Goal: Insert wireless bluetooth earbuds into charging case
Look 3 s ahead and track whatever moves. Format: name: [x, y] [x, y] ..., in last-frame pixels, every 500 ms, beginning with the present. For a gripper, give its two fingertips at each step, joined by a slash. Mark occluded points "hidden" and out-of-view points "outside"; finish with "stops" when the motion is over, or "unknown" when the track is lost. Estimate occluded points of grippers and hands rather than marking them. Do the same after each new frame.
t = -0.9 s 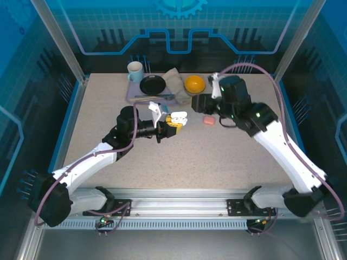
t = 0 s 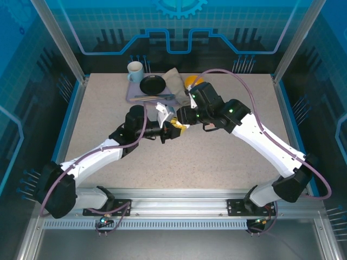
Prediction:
white earbud charging case: [182, 122] [181, 125] [180, 128] [179, 132] stops
robot's left gripper: [184, 121]/[186, 123] [187, 120]/[189, 120] [186, 128]/[189, 127] [159, 129]/[174, 121] [122, 112]/[141, 109] [114, 124]/[131, 121] [114, 122]/[131, 119]
robot's right gripper: [182, 112]/[191, 111] [213, 119]/[225, 125] [217, 126]/[230, 132] [224, 122]/[242, 131] [242, 122]/[262, 127] [233, 125]/[252, 127] [228, 121]/[246, 121]

